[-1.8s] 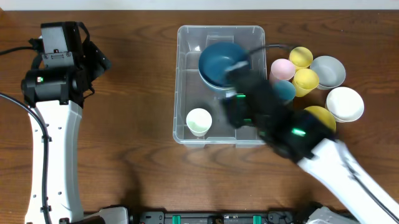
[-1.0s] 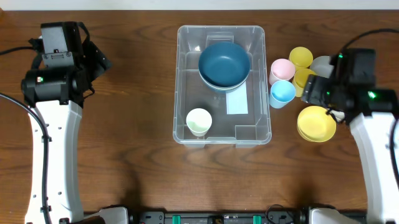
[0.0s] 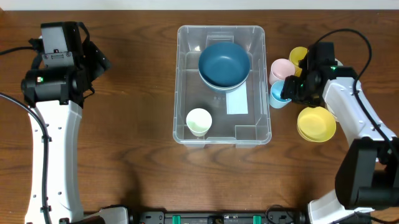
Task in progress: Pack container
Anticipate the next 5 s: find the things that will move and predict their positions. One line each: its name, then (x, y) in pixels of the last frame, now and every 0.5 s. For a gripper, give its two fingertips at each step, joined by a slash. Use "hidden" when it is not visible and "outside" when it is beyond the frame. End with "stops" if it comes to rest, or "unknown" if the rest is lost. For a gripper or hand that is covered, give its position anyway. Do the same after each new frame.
light blue cup: (282, 94) (280, 98) (282, 99) (282, 100) (234, 106) (203, 114) (201, 119) stops
robot's right gripper: (282, 94)/(298, 99) (288, 101)/(289, 101) (290, 107)/(290, 107) (304, 102)/(304, 102) (242, 100)/(242, 100) (215, 109)/(215, 109) (208, 111)/(219, 106) (207, 102)/(221, 97) (288, 81)/(308, 83) (321, 80)/(347, 89) (324, 78)/(346, 88)

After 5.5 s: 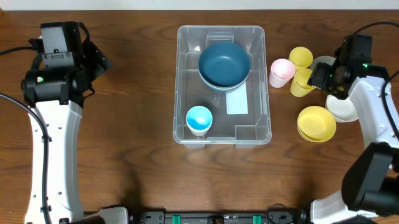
yellow cup: (304, 83) (304, 84) (302, 88) (299, 82) (260, 82) (199, 108) (196, 115) (198, 116) stops
robot's right gripper: (311, 79)/(330, 88) (312, 87)/(318, 90) (314, 90)/(314, 90) (328, 77)/(328, 77) (274, 80)/(274, 80) (210, 102)/(210, 102) (206, 107)/(206, 107) (205, 112)/(223, 103) (231, 80)/(254, 76) (306, 59)/(328, 67) (288, 70)/(306, 79)

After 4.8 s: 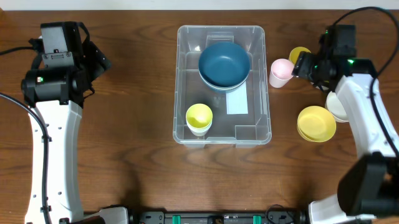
pink cup: (282, 73) (282, 73) (282, 73) (280, 77) (279, 82) (269, 80) (249, 81) (220, 86) (207, 96) (205, 97) (203, 98)
robot's right gripper: (295, 67)/(315, 75) (286, 73)/(300, 81) (285, 76)/(298, 83) (290, 79)/(292, 80) (289, 84)/(289, 84) (308, 76)/(308, 76) (260, 78)/(260, 78) (230, 83)/(230, 83) (216, 93)/(216, 93) (207, 95)/(219, 91) (225, 80)/(239, 77)

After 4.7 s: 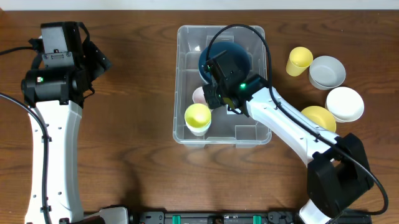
yellow cup: (299, 61) hidden (299, 61) (299, 61) (299, 61) (299, 61) (298, 63) (295, 64) (289, 42) (254, 61) (219, 81)
robot's right gripper: (207, 94)/(219, 90) (266, 62)/(282, 63) (312, 58)/(332, 65) (309, 57)/(327, 64) (306, 59)/(321, 66) (308, 62)/(316, 65) (311, 63)/(312, 64) (308, 63)/(308, 63) (302, 41)/(302, 41) (234, 63)/(234, 63) (216, 80)/(216, 80)

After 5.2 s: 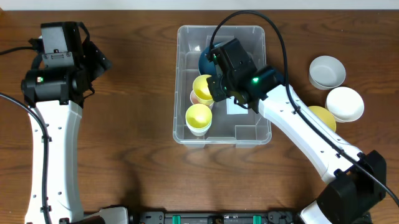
yellow cup: (204, 89) (204, 89) (203, 91) (203, 95) (203, 95) (203, 95) (203, 95) (206, 96) (209, 96) stops
robot's right gripper: (218, 82)/(218, 82) (217, 81)/(217, 81) (214, 82)/(216, 82) (217, 86)/(230, 82) (266, 84)/(281, 83) (227, 81)/(227, 81) (207, 103)/(207, 103) (204, 99)/(204, 99) (200, 89)/(200, 89) (219, 83)/(220, 83) (290, 77)/(291, 77)

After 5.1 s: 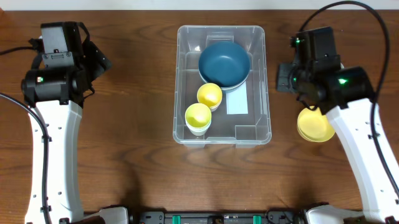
robot's right gripper: (284, 75)/(284, 75) (247, 93)/(247, 93) (237, 96)/(237, 96) (232, 84)/(232, 84) (234, 85)/(234, 85) (253, 80)/(254, 80) (273, 91)/(274, 91) (317, 105)/(322, 106) (331, 129)/(342, 136) (331, 126)/(344, 137) (324, 130)/(334, 139)

